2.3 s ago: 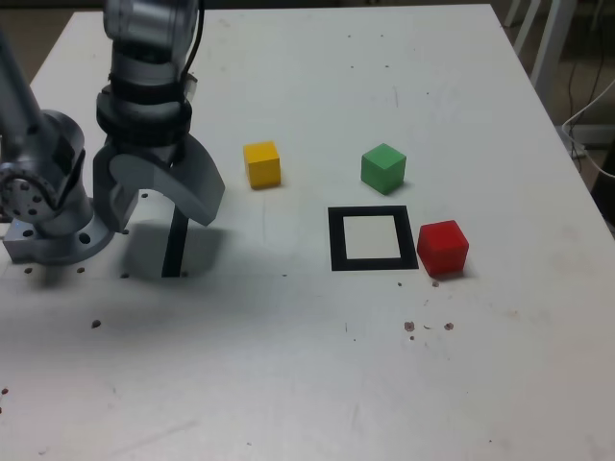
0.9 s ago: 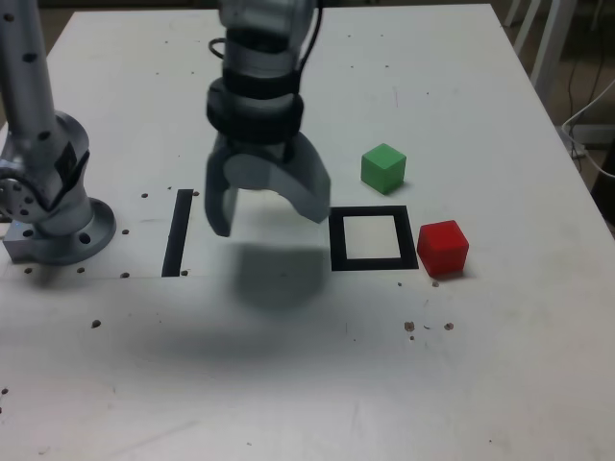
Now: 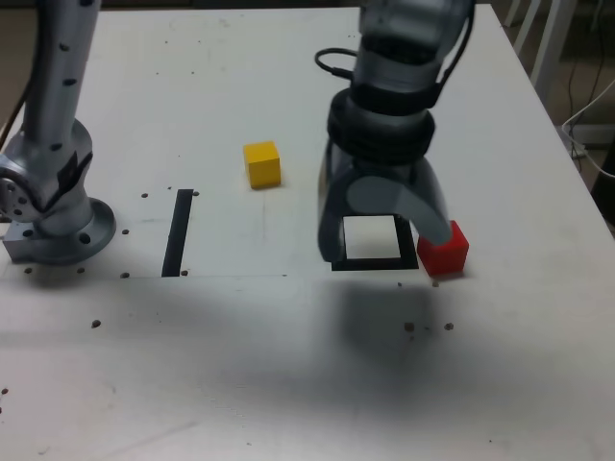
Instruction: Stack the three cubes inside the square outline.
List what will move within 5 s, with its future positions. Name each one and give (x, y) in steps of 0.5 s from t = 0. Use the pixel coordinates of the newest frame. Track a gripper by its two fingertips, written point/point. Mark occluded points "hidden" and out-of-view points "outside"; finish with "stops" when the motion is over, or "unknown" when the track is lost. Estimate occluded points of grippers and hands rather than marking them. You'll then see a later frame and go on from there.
red cube: (442, 249) (442, 249) (442, 249) (433, 247) (426, 247) (403, 237) (379, 228) (375, 229) stops
gripper: (428, 259)/(336, 245) (459, 260)/(371, 249) (480, 271)/(401, 260) (427, 279)/(399, 274) (423, 278)/(397, 273) (403, 267)/(377, 261) (381, 258)/(355, 251) (422, 266)/(348, 247) (405, 245)/(325, 226) (339, 180)/(259, 168) (295, 169)/(220, 157)

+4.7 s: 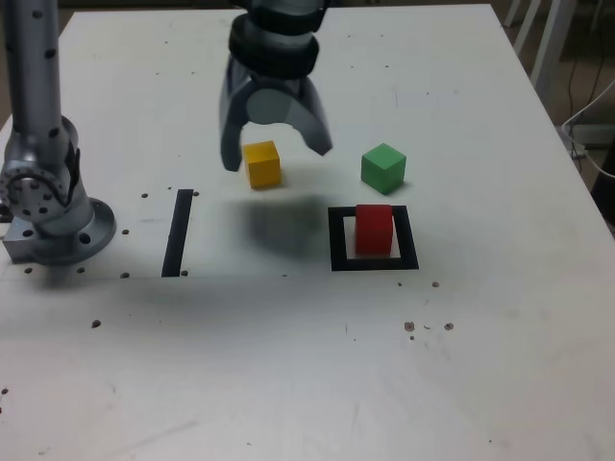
yellow cube: (262, 164) (262, 164) (262, 164) (262, 164) (266, 161) (289, 152) (327, 155) (353, 177) (376, 194) (378, 201) (380, 203)
gripper: (313, 171)/(235, 158) (295, 171)/(222, 160) (290, 187)/(231, 175) (266, 186)/(244, 182) (265, 187)/(244, 183) (291, 172)/(268, 167) (331, 177)/(306, 171) (364, 203)/(338, 197) (380, 218)/(354, 212) (382, 225)/(356, 218) (431, 238)/(351, 214)

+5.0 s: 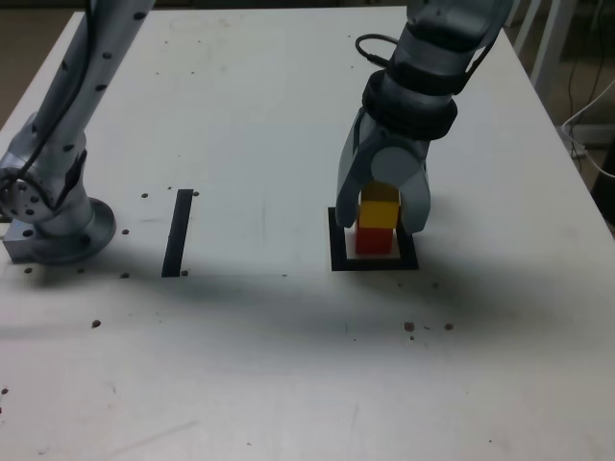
green cube: hidden (383, 168) (383, 168) (383, 168) (383, 168) (383, 168) (376, 167) (371, 167) (368, 162) (367, 139) (367, 123)
gripper: (431, 238)/(351, 214) (416, 200)/(336, 179) (401, 154)/(322, 135) (414, 170)/(341, 137) (413, 180)/(348, 142) (406, 196)/(349, 160) (381, 192)/(348, 171) (372, 185)/(353, 173) (371, 184)/(352, 172) (374, 155)/(354, 144) (373, 141)/(350, 131)

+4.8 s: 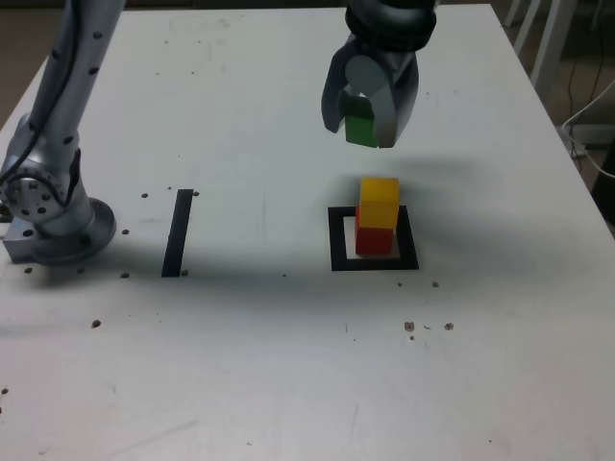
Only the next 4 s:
green cube: (365, 122) (370, 124) (377, 142) (378, 163) (378, 173) stops
gripper: (372, 141)/(351, 130) (380, 144)/(356, 134) (387, 162)/(361, 153) (387, 183)/(360, 175) (407, 200)/(359, 184) (437, 208)/(352, 177) (419, 170)/(331, 143) (353, 161)/(268, 133) (289, 175)/(205, 146)

